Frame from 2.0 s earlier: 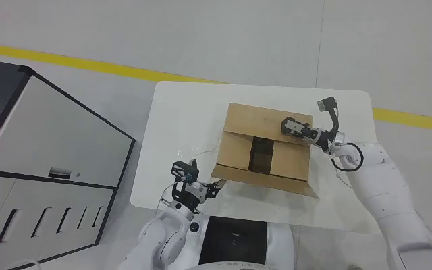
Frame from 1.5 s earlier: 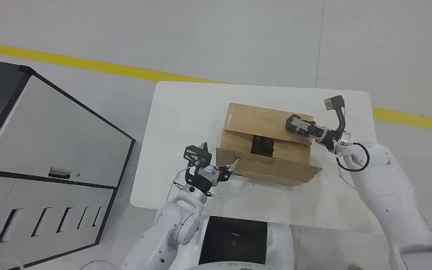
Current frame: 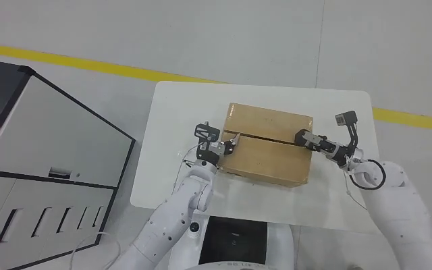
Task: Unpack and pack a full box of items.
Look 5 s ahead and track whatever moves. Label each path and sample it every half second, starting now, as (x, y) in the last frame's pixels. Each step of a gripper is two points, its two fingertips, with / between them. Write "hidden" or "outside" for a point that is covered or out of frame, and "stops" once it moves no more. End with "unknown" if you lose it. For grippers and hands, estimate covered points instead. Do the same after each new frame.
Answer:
robot's left gripper: (206, 123)/(243, 135) (207, 122)/(244, 134) (207, 122)/(244, 133) (198, 123)/(237, 133) (190, 125)/(230, 134) (190, 125)/(230, 134) (174, 128)/(215, 138) (161, 144)/(199, 154) (184, 148)/(219, 163) (194, 151)/(228, 169) (202, 154)/(234, 176)
robot's right gripper: (305, 134)/(296, 135) (312, 130)/(299, 131) (317, 124)/(299, 139) (303, 130)/(293, 145) stops

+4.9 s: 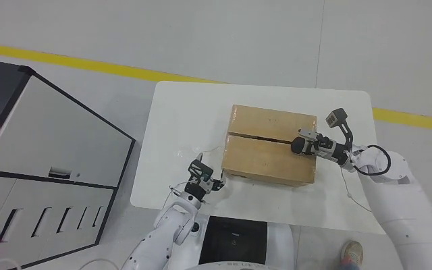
brown cardboard box: (269, 145) (269, 143) (269, 142) (271, 141) (278, 142) (284, 142) (289, 142) stops
clear packing tape strip: (202, 149) (203, 147) (204, 144) (205, 143) (211, 143) (212, 145) stops
robot's left gripper: (200, 153)/(233, 174) (192, 148)/(225, 166) (186, 139)/(219, 154) (192, 133)/(227, 149) (206, 139)/(238, 161) (219, 146)/(250, 171) (224, 149)/(254, 175) (204, 141)/(238, 158) (204, 141)/(238, 159) (192, 146)/(226, 160) (192, 145)/(227, 158)
robot's right gripper: (301, 129)/(291, 144) (301, 129)/(291, 144) (301, 129)/(291, 144) (301, 129)/(291, 144) (301, 129)/(291, 144) (301, 129)/(291, 144) (303, 134)/(291, 146) (349, 127)/(322, 137) (349, 127)/(322, 137) (350, 113)/(320, 124) (304, 120)/(292, 134)

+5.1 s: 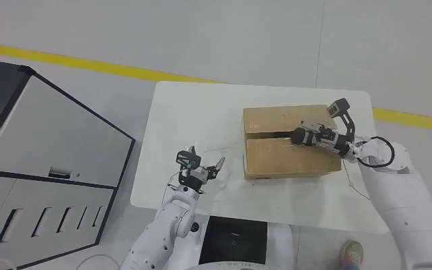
clear packing tape strip: (215, 146) (215, 146) (215, 146) (216, 145) (218, 141) (220, 139) (220, 136) (220, 136) (221, 134) (223, 131) (229, 131)
robot's left gripper: (192, 147)/(227, 160) (200, 142)/(233, 158) (206, 141)/(239, 158) (213, 136)/(246, 153) (204, 131)/(239, 145) (209, 136)/(242, 151) (209, 133)/(241, 148) (202, 133)/(235, 145) (207, 129)/(241, 141) (198, 125)/(234, 132) (197, 124)/(235, 129)

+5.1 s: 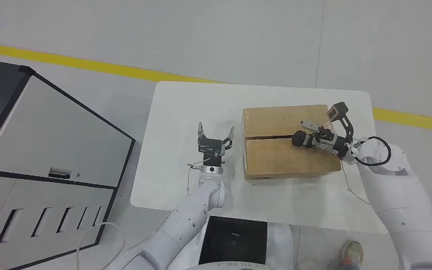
clear packing tape strip: (230, 131) (236, 132) (237, 132) (237, 132) (238, 132) (240, 133) (249, 135) (261, 136) (272, 140) (274, 141) (278, 146)
robot's left gripper: (199, 122)/(237, 127) (202, 121)/(242, 127) (201, 121)/(242, 127) (202, 121)/(242, 127) (201, 121)/(242, 127) (202, 121)/(242, 127) (215, 114)/(257, 125) (242, 109)/(281, 127) (265, 109)/(300, 132) (270, 112)/(303, 135) (278, 120)/(309, 146)
robot's right gripper: (303, 121)/(292, 138) (304, 120)/(291, 137) (304, 120)/(291, 137) (304, 118)/(291, 135) (309, 115)/(297, 134) (308, 116)/(296, 135) (309, 118)/(296, 136) (308, 118)/(295, 136) (326, 118)/(309, 135) (339, 121)/(318, 138) (339, 120)/(318, 138)

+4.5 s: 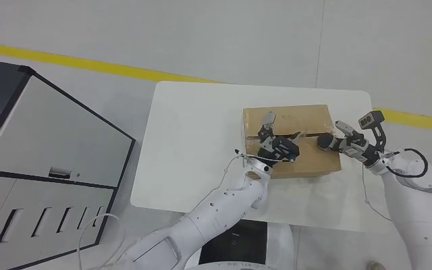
clear packing tape strip: (274, 141) (278, 146) (281, 149) (282, 149) (283, 150) (283, 149) (284, 150) (288, 153) (291, 156) (293, 157) (293, 159)
robot's left gripper: (270, 112)/(303, 135) (278, 120)/(309, 146) (282, 124)/(314, 152) (281, 125)/(313, 152) (287, 127)/(319, 156) (289, 126)/(320, 156) (266, 107)/(302, 130) (249, 100)/(287, 119) (240, 100)/(279, 117) stops
robot's right gripper: (339, 121)/(318, 138) (339, 120)/(318, 138) (336, 125)/(317, 144) (337, 126)/(314, 147) (326, 128)/(308, 149) (330, 132)/(312, 155) (326, 136)/(312, 159) (338, 138)/(320, 160) (342, 140)/(321, 162) (350, 144)/(327, 167) (348, 146)/(330, 170)

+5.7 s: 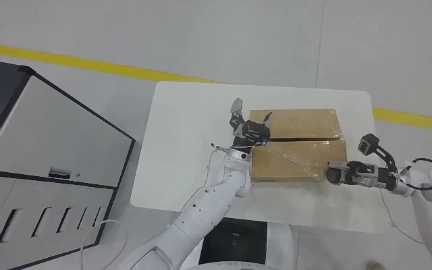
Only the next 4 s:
robot's left gripper: (236, 98)/(275, 115) (233, 98)/(272, 114) (236, 99)/(274, 116) (235, 99)/(274, 115) (234, 100)/(273, 116) (239, 97)/(280, 116) (242, 98)/(283, 118) (268, 89)/(305, 117) (254, 74)/(292, 106)
robot's right gripper: (329, 162)/(326, 174) (323, 171)/(323, 171) (333, 170)/(332, 180) (337, 163)/(335, 185) (343, 159)/(336, 179) (401, 164)/(356, 163) (399, 163)/(356, 163) outside/(387, 193) (376, 198)/(345, 200)

